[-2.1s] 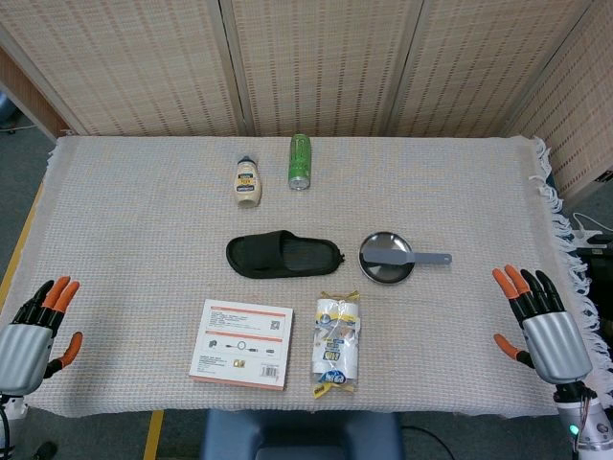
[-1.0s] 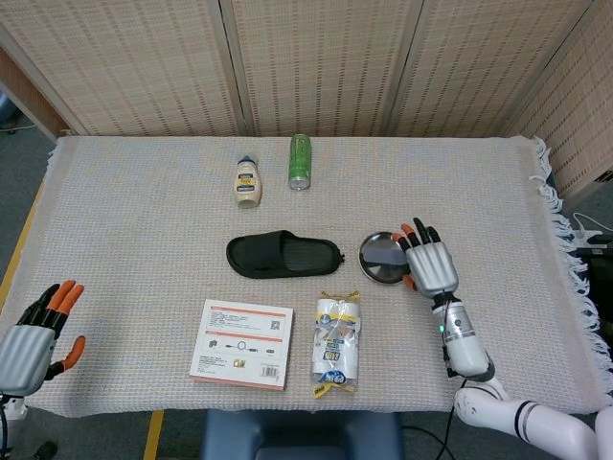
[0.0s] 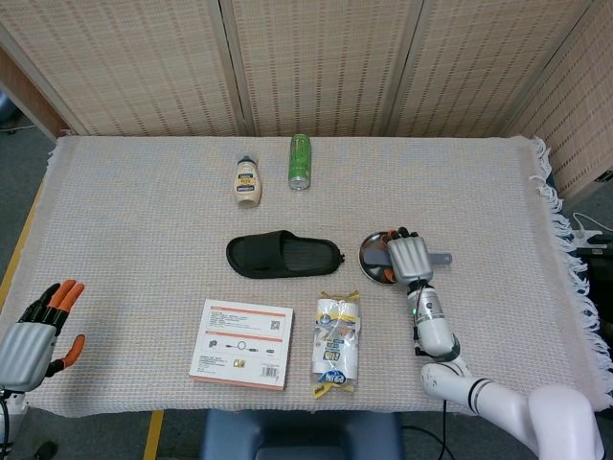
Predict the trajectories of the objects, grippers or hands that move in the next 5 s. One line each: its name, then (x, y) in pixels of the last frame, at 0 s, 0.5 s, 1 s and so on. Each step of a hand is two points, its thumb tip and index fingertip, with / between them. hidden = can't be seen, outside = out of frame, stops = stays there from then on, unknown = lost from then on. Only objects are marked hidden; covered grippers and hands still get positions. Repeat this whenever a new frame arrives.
grey shoe brush: (406, 258) (406, 258) (406, 259) (407, 261) (404, 260) (394, 254) (376, 247) (349, 245) (342, 247) (329, 253) (336, 251)
right hand: (387, 269)/(383, 238) (386, 268)/(383, 239) (385, 269)/(384, 243) (385, 269)/(385, 247) (383, 268)/(383, 247) (375, 263)/(374, 239) (354, 258)/(354, 229) (322, 257)/(323, 229) (313, 258)/(315, 232) (299, 266)/(300, 241) (306, 264)/(308, 238)

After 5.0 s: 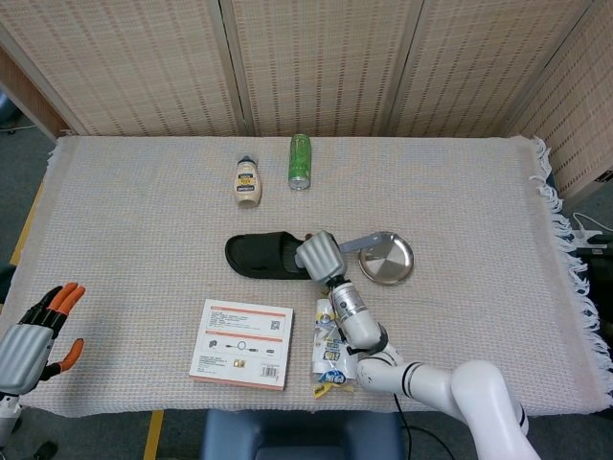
grey shoe brush: (336, 251) (323, 257) (336, 251) (325, 257) (336, 250) (339, 246) (388, 232) (416, 252) (419, 254) (409, 254) (409, 254)
left hand: (80, 339)/(83, 287) (80, 339)/(82, 288) (84, 339)/(87, 288) (84, 339)/(87, 287) (85, 340)/(89, 289) (86, 341)/(90, 290) (91, 343)/(97, 292) (98, 345)/(105, 295) (97, 344)/(104, 294) (96, 342)/(102, 293) (92, 337)/(98, 287)
right hand: (306, 264)/(308, 238) (293, 270)/(295, 243) (306, 264)/(308, 238) (294, 270)/(295, 243) (307, 263)/(308, 237) (310, 258)/(312, 231) (357, 244)/(362, 214) (386, 264)/(392, 234) (387, 264)/(394, 236) (386, 264)/(377, 229) (420, 277)/(401, 228)

